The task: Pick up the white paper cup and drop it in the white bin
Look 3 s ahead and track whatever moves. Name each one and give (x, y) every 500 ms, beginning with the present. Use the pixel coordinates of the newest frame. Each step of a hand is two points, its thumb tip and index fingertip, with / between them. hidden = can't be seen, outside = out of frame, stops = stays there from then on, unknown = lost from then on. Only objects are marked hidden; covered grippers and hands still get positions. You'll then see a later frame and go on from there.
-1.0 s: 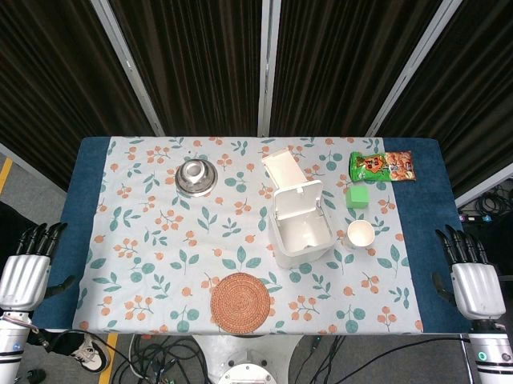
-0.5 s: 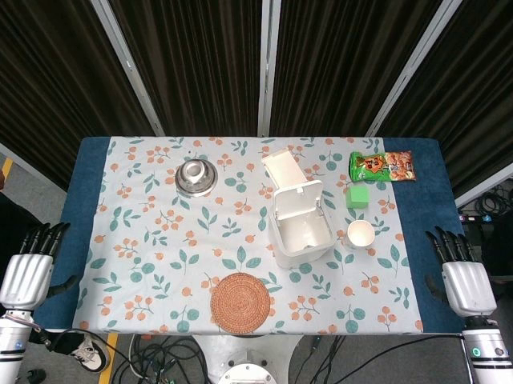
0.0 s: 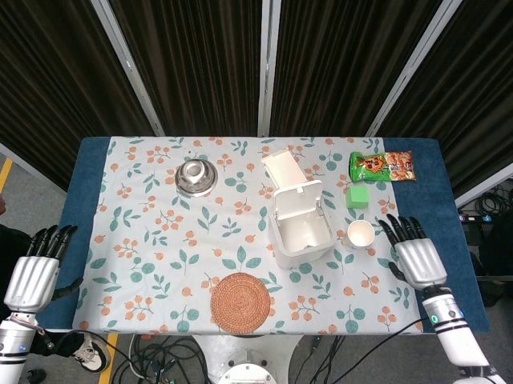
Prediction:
white paper cup: (360, 234) (360, 234) (360, 235) (362, 234) (361, 226) (319, 227) (298, 234)
right hand: (390, 263)/(379, 221) (357, 253)/(343, 213) (352, 253)/(340, 216) (358, 249)/(348, 212) (360, 240)/(349, 197) (327, 239)/(308, 197) (321, 239)/(301, 195)

